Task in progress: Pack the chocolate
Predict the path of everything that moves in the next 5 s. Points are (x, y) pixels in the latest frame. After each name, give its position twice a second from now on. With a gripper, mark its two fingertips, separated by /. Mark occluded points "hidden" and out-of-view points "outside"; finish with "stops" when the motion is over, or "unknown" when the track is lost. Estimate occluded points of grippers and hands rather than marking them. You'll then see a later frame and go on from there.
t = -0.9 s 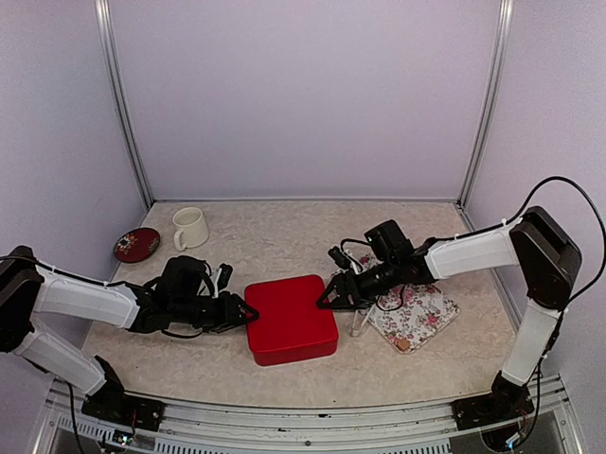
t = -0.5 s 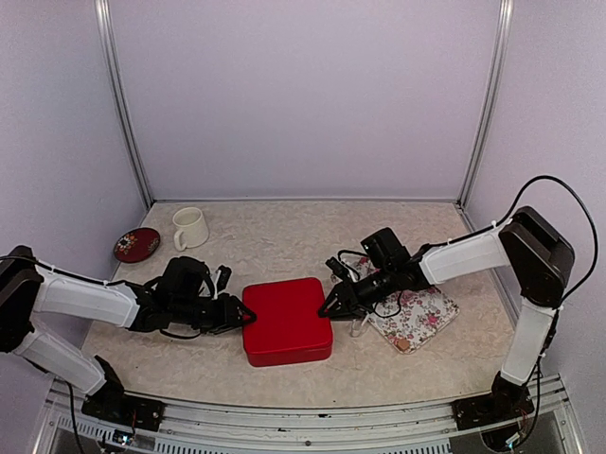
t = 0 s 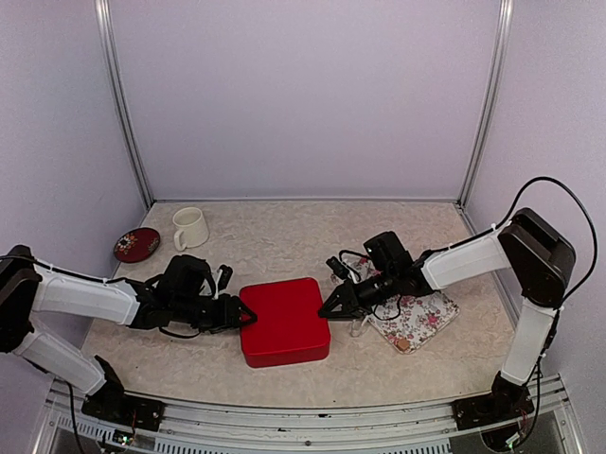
red square tin box: (285, 323) (283, 323) (283, 323) (283, 323) (283, 323) (283, 323) (283, 321) (274, 314) (268, 309) (268, 309) (260, 335)
robot's left gripper: (243, 322)/(256, 318) (231, 299)/(250, 294) (234, 275)/(246, 274) (244, 286)/(256, 287) (249, 277)/(265, 280) (231, 320)/(256, 322) (252, 369)/(275, 371) (235, 331)/(256, 324) (220, 270)/(239, 268) (250, 284)/(266, 287) (274, 295)/(281, 298)
robot's right gripper: (319, 316)/(324, 317) (317, 314)/(328, 316) (314, 259)/(322, 256) (299, 284)/(306, 280) (299, 287)/(309, 280) (303, 269)/(318, 261) (304, 283)/(312, 279) (318, 293)/(325, 291) (327, 291)/(335, 289) (313, 283)/(320, 283) (307, 314)/(309, 314)

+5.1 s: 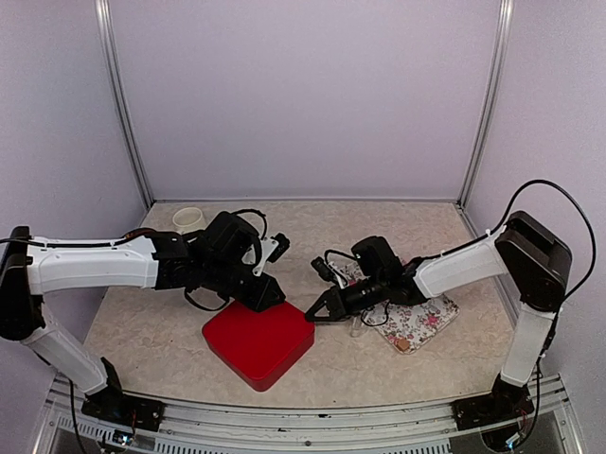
red square tin box: (259, 340) (259, 346) (259, 350) (258, 350) (252, 352) (252, 342) (261, 342) (277, 342) (291, 336) stops
robot's left gripper: (278, 296)/(283, 299) (300, 320)/(301, 321) (303, 338)/(303, 338) (304, 319)/(305, 319) (286, 320)/(291, 323) (208, 299)/(240, 302) (205, 332)/(233, 326) (238, 341)/(259, 336) (251, 317)/(275, 311) (225, 251)/(255, 243) (175, 236)/(206, 225)
robot's right gripper: (306, 319)/(309, 319) (308, 325)/(309, 325) (307, 326)/(309, 326) (307, 326)/(308, 326) (300, 321)/(301, 321) (298, 293)/(313, 289) (310, 318)/(325, 316) (312, 329)/(323, 329) (323, 320)/(337, 319) (351, 252)/(375, 249) (417, 240)/(446, 244)

